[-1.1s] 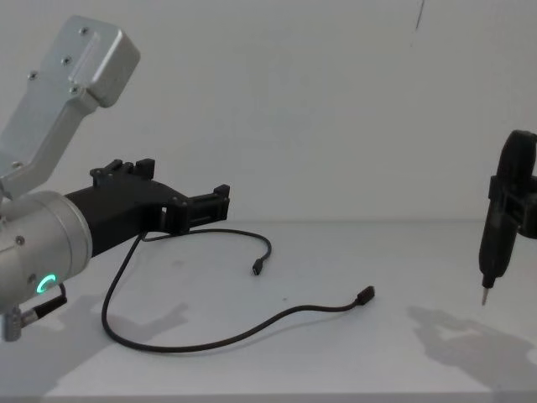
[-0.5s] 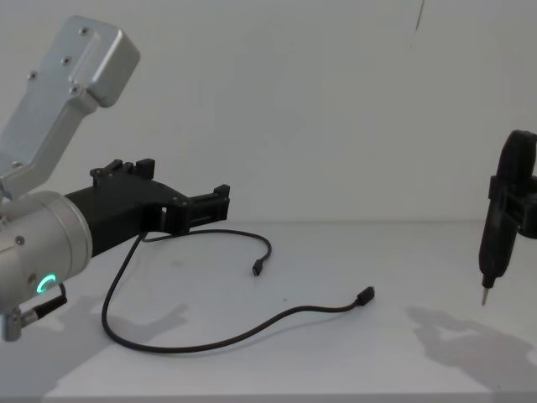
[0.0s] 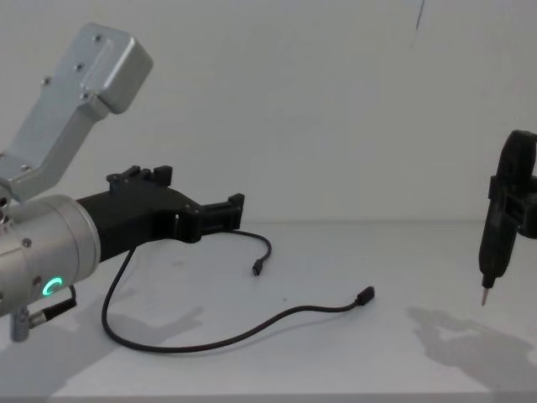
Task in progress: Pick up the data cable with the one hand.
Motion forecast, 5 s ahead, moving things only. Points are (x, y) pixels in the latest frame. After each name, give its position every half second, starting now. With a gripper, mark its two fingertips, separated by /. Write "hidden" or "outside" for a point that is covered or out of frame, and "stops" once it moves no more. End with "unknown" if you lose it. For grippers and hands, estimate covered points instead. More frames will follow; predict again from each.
black data cable: (218, 294) (218, 294) (218, 294) (218, 294) (218, 294) (218, 294) (218, 294) (218, 294) (216, 291) (222, 282) (230, 270)
left gripper: (166, 174)/(238, 202) (206, 199)/(271, 233) (245, 239)/(300, 282) (268, 271)/(317, 319) (275, 284)/(324, 330) (278, 287)/(327, 331) (284, 292)/(322, 324) (292, 298)/(310, 312) (296, 301)/(302, 307) (303, 280)/(309, 285) (299, 253)/(305, 259)

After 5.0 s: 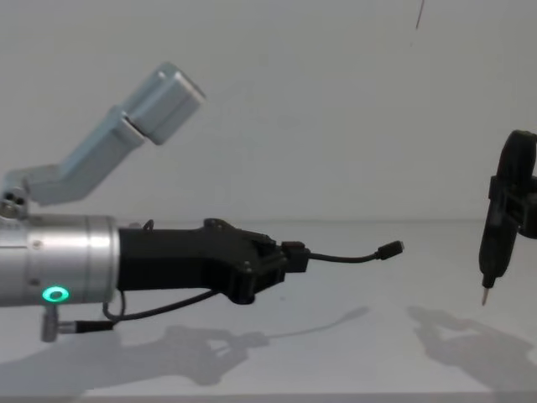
black data cable: (230, 270) (222, 269) stops
black voltage tester pen: (506, 210) (506, 210) (506, 210) (496, 181) (484, 155) (468, 139) (452, 123) (442, 124) (437, 137) (432, 150) (429, 151)
left gripper: (299, 253)/(305, 259) (280, 249)/(286, 257) (278, 241)/(283, 249) stops
right gripper: (493, 187)/(509, 199) (493, 187)/(509, 199) (493, 187)/(509, 199) (485, 158)/(499, 169) (474, 132)/(488, 140) (459, 113)/(472, 120) (444, 95)/(456, 100) (434, 96)/(446, 101) (428, 110)/(440, 116) (422, 124)/(433, 131) (419, 125)/(431, 131)

